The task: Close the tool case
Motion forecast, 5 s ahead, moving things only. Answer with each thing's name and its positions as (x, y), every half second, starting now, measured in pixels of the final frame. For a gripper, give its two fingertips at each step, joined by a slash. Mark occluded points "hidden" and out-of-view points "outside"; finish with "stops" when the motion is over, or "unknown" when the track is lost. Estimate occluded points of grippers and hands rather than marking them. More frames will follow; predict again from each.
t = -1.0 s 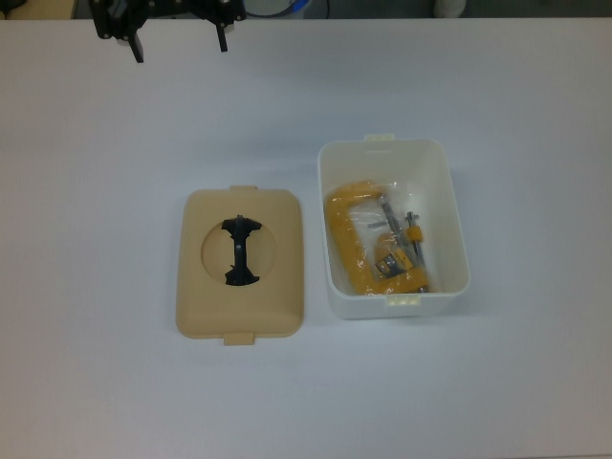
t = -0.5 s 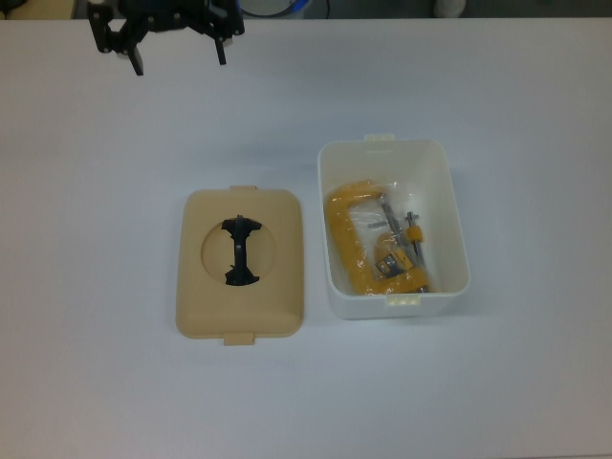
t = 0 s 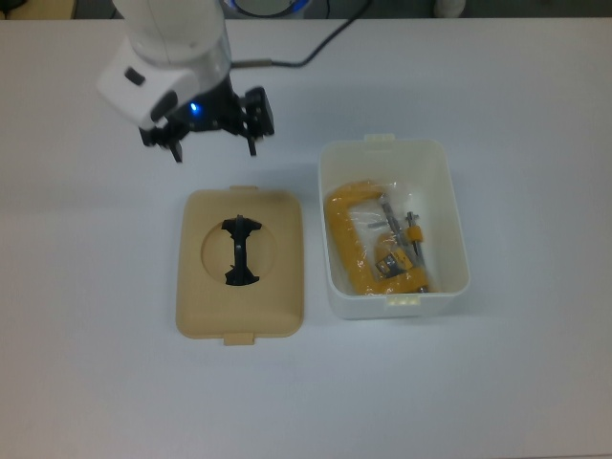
tan lid with black handle: (240, 263) (240, 263) (240, 263) (240, 263) (240, 263) (237, 261) (218, 241) (206, 204) (242, 193) (307, 191) (355, 186)
gripper: (182, 155)/(249, 150) (187, 203)/(251, 203) (209, 220)/(269, 222) (220, 231)/(276, 233) (228, 239)/(264, 240) (238, 241)/(245, 242) (214, 220)/(220, 220) (197, 167)/(205, 168) (237, 163)/(244, 163) (305, 160)/(313, 160) (363, 154)/(370, 154)

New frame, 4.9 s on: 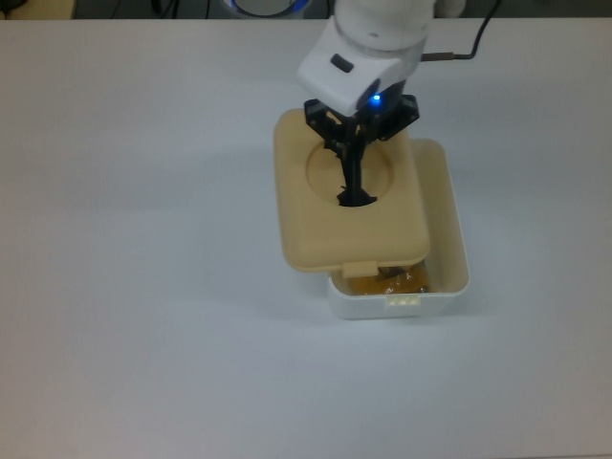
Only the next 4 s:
tan lid with black handle: (350, 186) (369, 186) (379, 196) (382, 210) stops
gripper: (349, 156)/(357, 155) (369, 155)/(377, 154) (378, 165)/(385, 165) (381, 180)/(388, 180) (379, 178)/(407, 177) (368, 167)/(431, 166) (325, 102)/(394, 100) (245, 69)/(318, 69) (176, 28)/(252, 27)

